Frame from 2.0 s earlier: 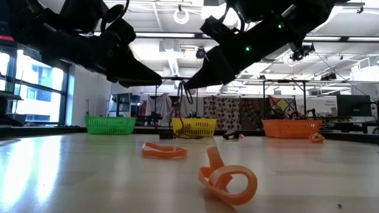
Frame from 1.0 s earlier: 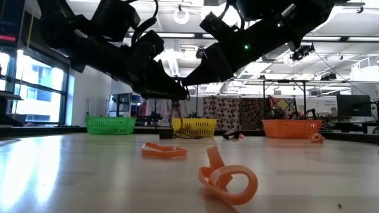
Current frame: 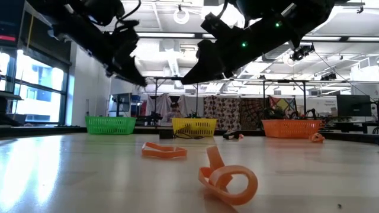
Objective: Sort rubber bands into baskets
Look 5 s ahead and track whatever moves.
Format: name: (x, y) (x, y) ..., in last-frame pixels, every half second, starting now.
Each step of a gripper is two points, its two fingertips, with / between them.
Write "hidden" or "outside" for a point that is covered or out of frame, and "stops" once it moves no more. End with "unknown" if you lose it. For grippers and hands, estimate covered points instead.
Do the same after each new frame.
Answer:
thin black cable: (140, 97) (120, 98) (115, 107) (112, 114) (111, 121) (110, 126) stops
robot's left gripper: (146, 85)/(146, 85) (124, 88)/(124, 88) (117, 97)/(117, 97) (112, 116)/(112, 116) (109, 125)/(109, 125) (110, 125)/(111, 126) (113, 121)/(115, 123) (121, 105)/(125, 107) (122, 93)/(126, 94) (134, 81)/(137, 81) (138, 84)/(138, 82)
robot's right gripper: (183, 82)/(188, 82) (187, 83)/(187, 83) (186, 84)/(186, 84) (187, 86)/(187, 86) (187, 86)/(187, 86) (187, 86)/(187, 86) (188, 86)/(188, 86) (188, 89)/(188, 89) (187, 89)/(187, 89) (184, 86)/(184, 86) (187, 94)/(187, 94)

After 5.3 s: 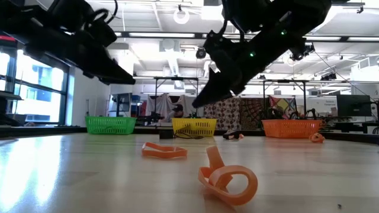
robot's left gripper: (135, 82)/(132, 79) (134, 88)/(124, 83) (149, 120)/(138, 119) (154, 136)/(138, 134) (155, 139)/(141, 138) (153, 145)/(144, 144) (149, 142)/(149, 142) (152, 134)/(145, 134) (157, 136)/(141, 135) (156, 135)/(143, 134) (160, 142)/(145, 140)
robot's right gripper: (194, 105)/(195, 106) (198, 111)/(201, 111) stops

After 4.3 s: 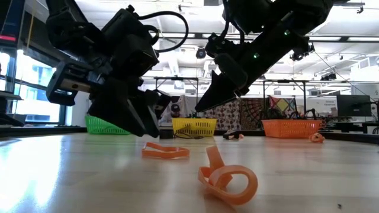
orange rubber band: (165, 151) (167, 151) (168, 151) (168, 151) (169, 151) (171, 151) (173, 151) (174, 151) (174, 152) (174, 153) (162, 134)
robot's left gripper: (157, 135)/(144, 134) (158, 144)/(143, 142) (161, 142)/(146, 140) (164, 142)/(151, 140) (162, 146)/(148, 144) (166, 152)/(164, 152) (167, 118)/(166, 118) (169, 137)/(162, 135) (169, 143)/(164, 139) (169, 151)/(165, 148) (164, 130)/(164, 130)
robot's right gripper: (198, 110)/(200, 110) (197, 109)/(199, 110) (197, 109)/(199, 109) (197, 109)/(199, 109) (194, 106)/(196, 106) (194, 106)/(196, 106) (194, 106)/(196, 106) (193, 105)/(196, 106) stops

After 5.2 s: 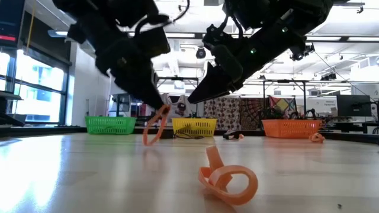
orange rubber band: (156, 125) (171, 74) (173, 73) (175, 69) (178, 67) (184, 74) (204, 84) (247, 86) (275, 105) (281, 117) hidden
robot's left gripper: (166, 113)/(166, 113) (178, 64)/(178, 64) (180, 62)/(180, 62) (180, 62)/(180, 62) (184, 56)/(184, 56) (181, 62)/(182, 60) (170, 80)/(170, 78) (164, 76)/(162, 71) stops
robot's right gripper: (190, 101)/(193, 102) (180, 80)/(183, 83) (177, 75)/(181, 78) (179, 79)/(186, 86) (176, 71)/(177, 73) (181, 81)/(181, 81) (190, 81)/(190, 81) (249, 83)/(249, 83) (280, 102)/(280, 102) (290, 120)/(290, 120) (284, 123)/(292, 121)

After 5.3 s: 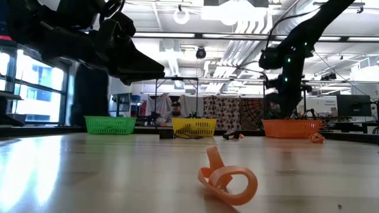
small black block: hidden hidden hidden hidden hidden (313, 103) (237, 84) (206, 92) (207, 109) hidden hidden
robot's left gripper: (164, 75)/(164, 70) (164, 75)/(164, 70) (164, 75)/(164, 70) (164, 75)/(164, 70) (164, 75)/(164, 70) (166, 66)/(165, 62) (168, 72)/(168, 71) (168, 71)/(168, 71) (160, 72)/(160, 72) stops
robot's right gripper: (285, 118)/(288, 117) (279, 102)/(279, 102) (328, 115)/(330, 117) outside outside (312, 104)/(312, 104) (237, 83)/(237, 83) (206, 92)/(206, 92) (205, 109)/(205, 109) (207, 119)/(208, 119) (203, 110)/(207, 110)

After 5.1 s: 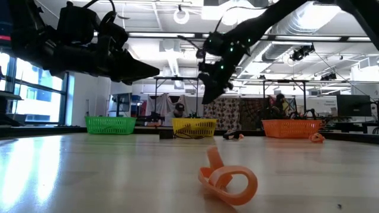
orange rubber band: (236, 135) (236, 135) (236, 135) (238, 132) (252, 116) (265, 110) (278, 116) hidden hidden hidden hidden
robot's left gripper: (160, 72)/(160, 72) (159, 72)/(159, 72) (160, 72)/(160, 72) (160, 72)/(160, 72) (160, 72)/(160, 72) (159, 73)/(159, 73) (159, 71)/(159, 71) (168, 73)/(168, 73) (170, 73)/(170, 73) (168, 71)/(168, 71) (168, 71)/(168, 71)
robot's right gripper: (204, 104)/(207, 104) (217, 99)/(217, 99) (230, 118)/(232, 118) (231, 131)/(235, 131) (234, 126)/(234, 126) (274, 97)/(274, 97) (284, 119)/(284, 119) (281, 120)/(289, 118) (275, 105)/(276, 105) (257, 97)/(257, 97) (249, 109)/(249, 109)

